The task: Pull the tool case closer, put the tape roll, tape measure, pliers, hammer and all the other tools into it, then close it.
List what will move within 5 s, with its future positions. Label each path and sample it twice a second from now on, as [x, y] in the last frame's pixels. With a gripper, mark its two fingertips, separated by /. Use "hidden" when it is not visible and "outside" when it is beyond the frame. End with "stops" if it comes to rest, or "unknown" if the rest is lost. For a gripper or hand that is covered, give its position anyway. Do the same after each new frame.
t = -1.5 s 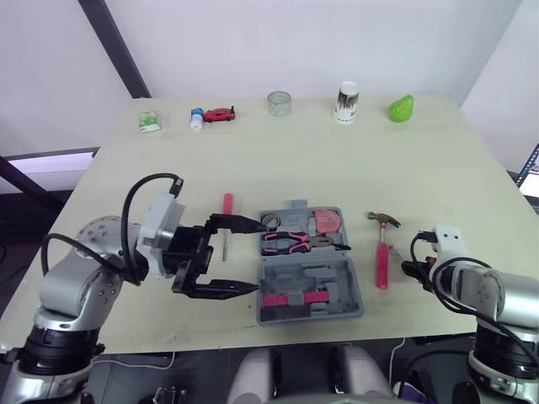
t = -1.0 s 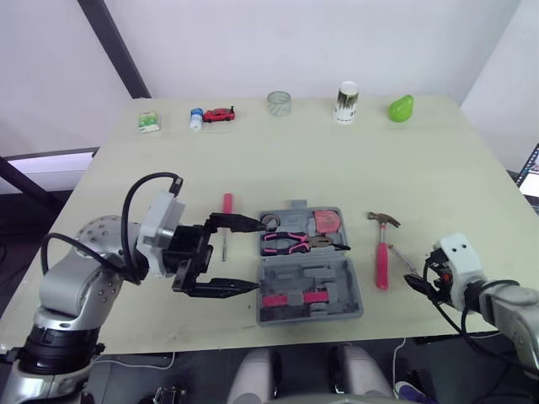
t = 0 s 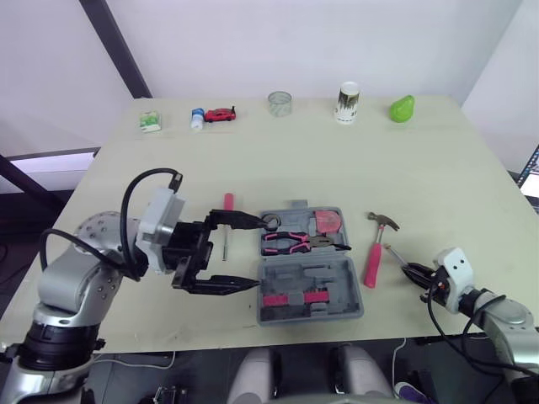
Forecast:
small clear tester screwdriver: [407, 265] [374, 258] [341, 251] [320, 259] [305, 266] [297, 268] stops
left gripper: [269, 223]/[260, 283] [251, 231]/[244, 287] [233, 240]/[227, 292] [214, 245]/[211, 295] [205, 244]/[203, 293] [206, 240]/[204, 288] [207, 237]/[205, 285] [209, 240]/[207, 288] [211, 243]/[208, 292] [212, 244]/[209, 293] [215, 240]/[213, 288]
right gripper: [402, 268]/[408, 263] [369, 261]/[373, 256] [336, 255]/[339, 248] [312, 262]/[314, 255] [297, 269]/[298, 262] [292, 272]/[292, 264] [292, 275]/[292, 262] [283, 262]/[284, 253] [282, 262]/[284, 256] [281, 268]/[283, 263] [278, 257]/[280, 251]

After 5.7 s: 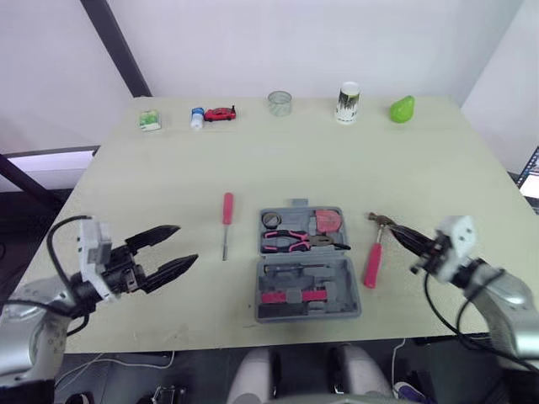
pink-handled hammer: [378, 249] [378, 249] [378, 249] [378, 249] [378, 250] [379, 251] [383, 252] [386, 253] [393, 260] [405, 296] [394, 286]
left gripper: [181, 227]/[199, 255] [129, 272]/[159, 285] [131, 260]/[162, 275] [208, 226]/[227, 259] [247, 217]/[256, 262] [254, 212]/[263, 260] [253, 212]/[262, 259] [251, 211]/[261, 259] [255, 216]/[262, 266] [279, 235]/[275, 295] [282, 230]/[279, 289]
right gripper: [387, 229]/[389, 224] [459, 284]/[493, 279] [465, 272]/[499, 270] [395, 232]/[422, 228] [374, 226]/[392, 223] [373, 231]/[389, 227] [374, 230]/[387, 227] [375, 229]/[385, 227] [380, 234]/[388, 231] [389, 265]/[398, 263] [382, 257]/[393, 255]

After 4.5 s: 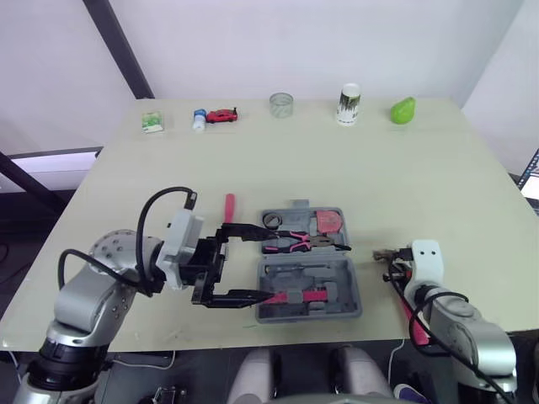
pink-handled hammer: [405, 296] [394, 286] [391, 284] [390, 283] [389, 283] [389, 283] [386, 281] [389, 278] [401, 269] [387, 231] [396, 235]
left gripper: [279, 235]/[275, 295] [282, 230]/[279, 289] [280, 226]/[278, 283] [276, 222]/[276, 278] [272, 218]/[275, 272] [266, 221]/[272, 275] [263, 220]/[270, 274] [262, 218]/[270, 273] [265, 215]/[274, 271] [267, 215]/[277, 270] [275, 215]/[281, 269]
right gripper: [389, 265]/[398, 263] [382, 257]/[393, 255] [382, 252]/[395, 259] [383, 246]/[400, 266] [384, 241]/[405, 274] [373, 244]/[398, 262] [373, 249]/[391, 257] [387, 250]/[396, 252] [406, 248]/[414, 249] [401, 245]/[403, 239] [401, 256]/[408, 252]

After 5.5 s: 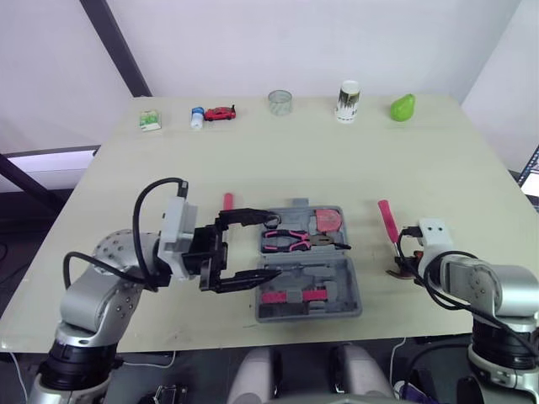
pink-handled hammer: [396, 241] [393, 243] [392, 244] [392, 244] [392, 244] [389, 244] [392, 238] [371, 243] [322, 262] [316, 274] [306, 279]
left gripper: [278, 216]/[282, 271] [276, 219]/[280, 275] [276, 219]/[280, 274] [278, 212]/[283, 267] [282, 207]/[287, 262] [286, 205]/[290, 258] [286, 209]/[291, 263] [257, 230]/[255, 282] [220, 249]/[214, 299] [212, 262]/[204, 314] [213, 262]/[205, 314]
right gripper: [396, 260]/[408, 256] [390, 252]/[403, 246] [387, 249]/[400, 243] [387, 253]/[400, 248] [389, 254]/[399, 250] [390, 256]/[398, 252] [393, 247]/[400, 243] [380, 251]/[383, 243] [338, 266]/[340, 259] [328, 276]/[329, 269] [318, 281]/[318, 274]

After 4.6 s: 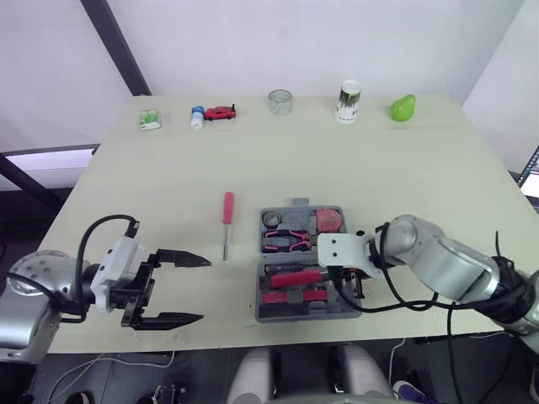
pink-handled hammer: [317, 276] [303, 280] stops
left gripper: [212, 264]/[204, 316] [213, 261]/[205, 314] [215, 259]/[207, 312] [216, 257]/[209, 309] [217, 256]/[210, 308] [217, 256]/[210, 308] [218, 257]/[211, 309] [210, 238]/[213, 282] [171, 247]/[191, 270] [136, 268]/[165, 276] [154, 258]/[181, 261]
right gripper: [328, 278]/[328, 271] [315, 282]/[316, 275] [309, 278]/[310, 271] [303, 274]/[305, 267] [300, 272]/[302, 266] [300, 275]/[302, 269] [300, 276]/[302, 271] [315, 256]/[317, 251] [397, 263]/[407, 256] [464, 287]/[492, 279] [445, 283]/[475, 266]

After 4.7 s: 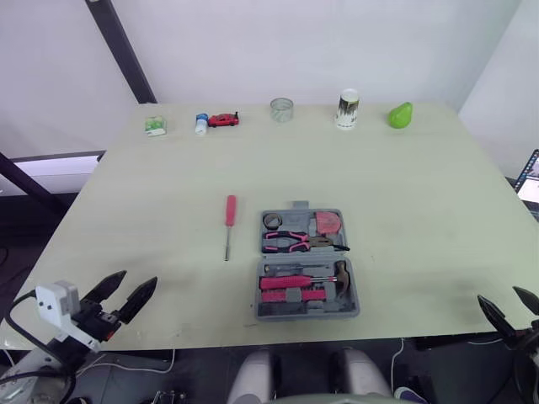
pink-handled screwdriver: [227, 225] [230, 225] [233, 225] [224, 235] [212, 249] [206, 263] [210, 280] stops
left gripper: [127, 271]/[157, 277] [172, 250]/[196, 251] [217, 228]/[235, 225] [218, 233]/[232, 230] [208, 244]/[220, 242] [201, 254]/[216, 254] [198, 261]/[226, 263] [205, 260]/[197, 291] [215, 259]/[190, 282] [223, 266]/[197, 269] [222, 268]/[204, 267]
right gripper: [478, 295]/[513, 286] [424, 275]/[450, 253] [370, 256]/[387, 220] [359, 262]/[371, 220] [359, 276]/[366, 229] [360, 285]/[364, 235] [365, 288]/[365, 238] [359, 285]/[361, 235] [355, 280]/[359, 231] [356, 284]/[359, 234] [356, 287]/[359, 236]

